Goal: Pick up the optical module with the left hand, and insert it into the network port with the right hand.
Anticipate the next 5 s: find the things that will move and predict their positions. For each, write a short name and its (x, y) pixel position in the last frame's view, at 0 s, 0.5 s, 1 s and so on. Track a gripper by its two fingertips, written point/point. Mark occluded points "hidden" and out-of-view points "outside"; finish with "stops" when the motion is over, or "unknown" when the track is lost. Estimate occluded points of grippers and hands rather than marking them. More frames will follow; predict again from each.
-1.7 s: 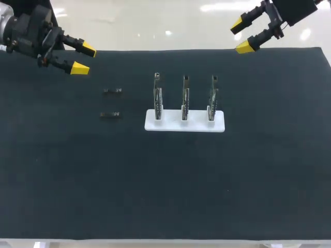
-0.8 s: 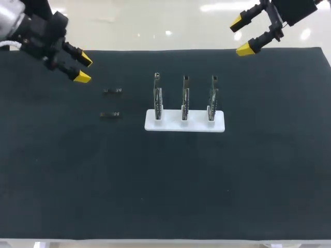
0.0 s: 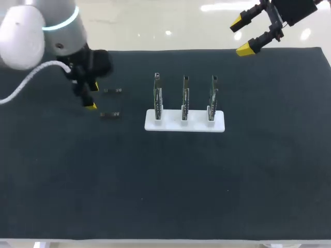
small metal optical module: (110, 115) (110, 115) (110, 115) (110, 115) (110, 115) (110, 115) (110, 115) (110, 110) (110, 87) (103, 64) (96, 52)
robot's left gripper: (95, 88)/(92, 111) (98, 89)/(95, 111) (99, 94)/(95, 116) (107, 100)/(101, 121) (108, 102)/(102, 121) (109, 104)/(104, 124) (107, 109)/(104, 121) (107, 109)/(105, 117) (107, 85)/(105, 93) (102, 64)/(98, 72) (97, 48)/(93, 58)

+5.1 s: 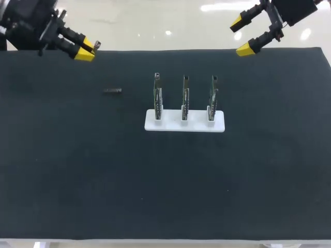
small metal optical module: (95, 50) (93, 52) (118, 47) (142, 50) (162, 55) (168, 56) (173, 56) stops
robot's left gripper: (96, 50)/(91, 60) (95, 52)/(91, 63) (117, 46)/(113, 57) (150, 50)/(148, 60) (164, 57)/(163, 67) (173, 58)/(172, 68) (174, 57)/(174, 66) stops
robot's right gripper: (238, 53)/(233, 31) (238, 53)/(233, 31) (238, 53)/(233, 31) (238, 53)/(233, 31) (238, 53)/(233, 31) (238, 53)/(233, 31) (238, 53)/(233, 31) (238, 53)/(233, 31) (223, 47)/(218, 24) (197, 41)/(195, 20) (174, 51)/(177, 30)

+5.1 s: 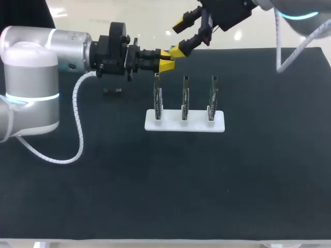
small metal optical module: (173, 56) (173, 56) (173, 56) (173, 56) (173, 56) (172, 55) (167, 54) (169, 53) (174, 52) (180, 54) (186, 59)
robot's left gripper: (174, 56)/(174, 66) (174, 56)/(174, 66) (174, 56)/(174, 66) (175, 57)/(174, 66) (175, 50)/(173, 73) (153, 55)/(149, 79) (119, 50)/(110, 75) (102, 43)/(89, 68) stops
robot's right gripper: (172, 54)/(176, 31) (172, 54)/(175, 40) (171, 57)/(174, 45) (173, 53)/(174, 49) (173, 52)/(174, 48) (173, 51)/(174, 47) (167, 49)/(167, 45) (164, 47)/(164, 43) (170, 45)/(171, 41) (181, 49)/(181, 46) (186, 56)/(186, 53)

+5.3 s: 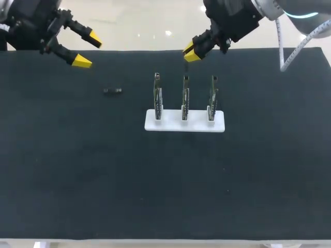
small metal optical module: (186, 63) (187, 65) (187, 67) (187, 68) (186, 68) (186, 68) (186, 69) (187, 70) (186, 75) (186, 80) (186, 80)
robot's right gripper: (187, 59)/(186, 55) (186, 62)/(186, 58) (188, 64)/(188, 61) (187, 64)/(187, 61) (186, 64)/(186, 61) (187, 64)/(187, 61) (187, 65)/(187, 61) (188, 65)/(188, 62) (187, 67)/(187, 63) (186, 72)/(186, 58) (188, 70)/(188, 69)

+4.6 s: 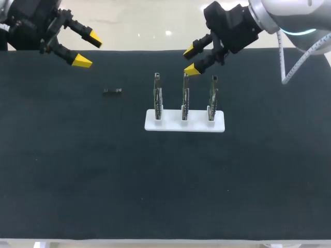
robot's right gripper: (187, 72)/(186, 58) (188, 71)/(188, 71) (187, 73)/(187, 73) (187, 75)/(187, 75) (187, 72)/(187, 71) (186, 74)/(186, 73) (185, 74)/(185, 74) (195, 58)/(194, 58) (232, 45)/(232, 45) (249, 45)/(248, 41) (251, 53)/(246, 33)

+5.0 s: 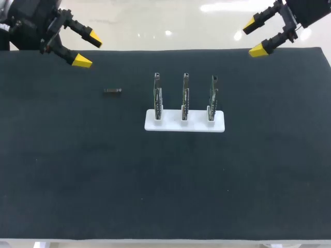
robot's left gripper: (102, 43)/(89, 67) (99, 48)/(91, 67) (98, 55)/(96, 72) (103, 64)/(102, 81) (106, 71)/(103, 88) (108, 75)/(104, 92) (110, 79)/(106, 96) (108, 81)/(105, 98) (108, 80)/(106, 96) stops

